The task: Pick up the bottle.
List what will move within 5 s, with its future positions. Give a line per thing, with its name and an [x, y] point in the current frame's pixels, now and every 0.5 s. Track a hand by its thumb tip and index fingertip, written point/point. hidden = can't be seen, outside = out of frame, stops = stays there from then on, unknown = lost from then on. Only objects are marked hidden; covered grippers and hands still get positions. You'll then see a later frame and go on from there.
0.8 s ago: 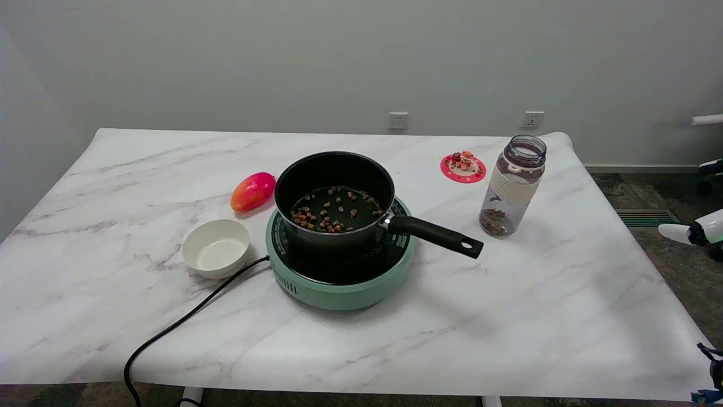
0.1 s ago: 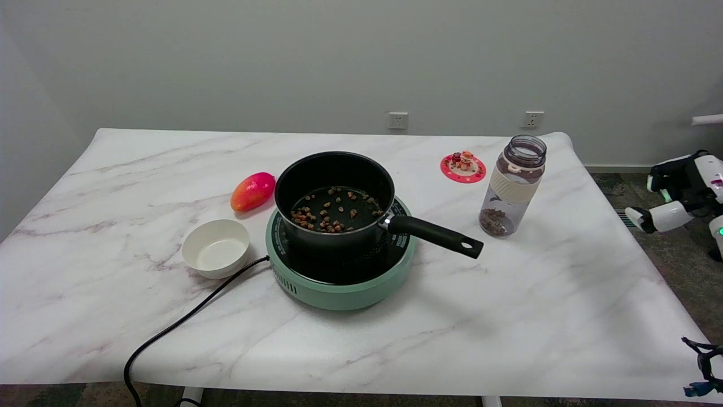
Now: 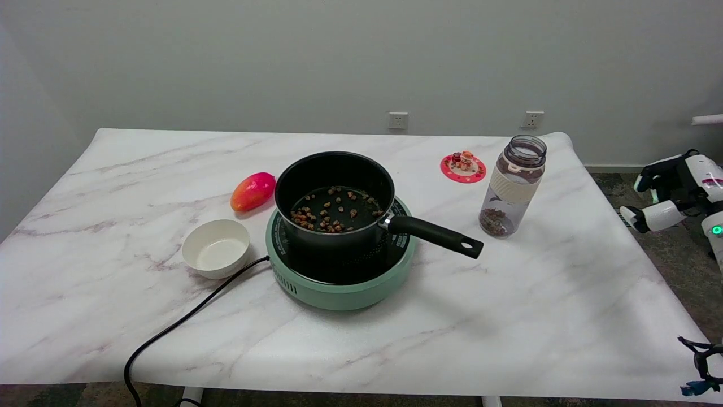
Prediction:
five-fingered robot hand: [621, 208]/[636, 189] [615, 220]/[626, 197] [627, 248]/[638, 157] [620, 228]/[620, 137] [610, 219]/[599, 137] [583, 217]/[567, 145] [556, 213]/[543, 146] [523, 207]/[518, 139] [499, 200]/[499, 143] [497, 196]/[499, 158] [497, 192]/[500, 157]

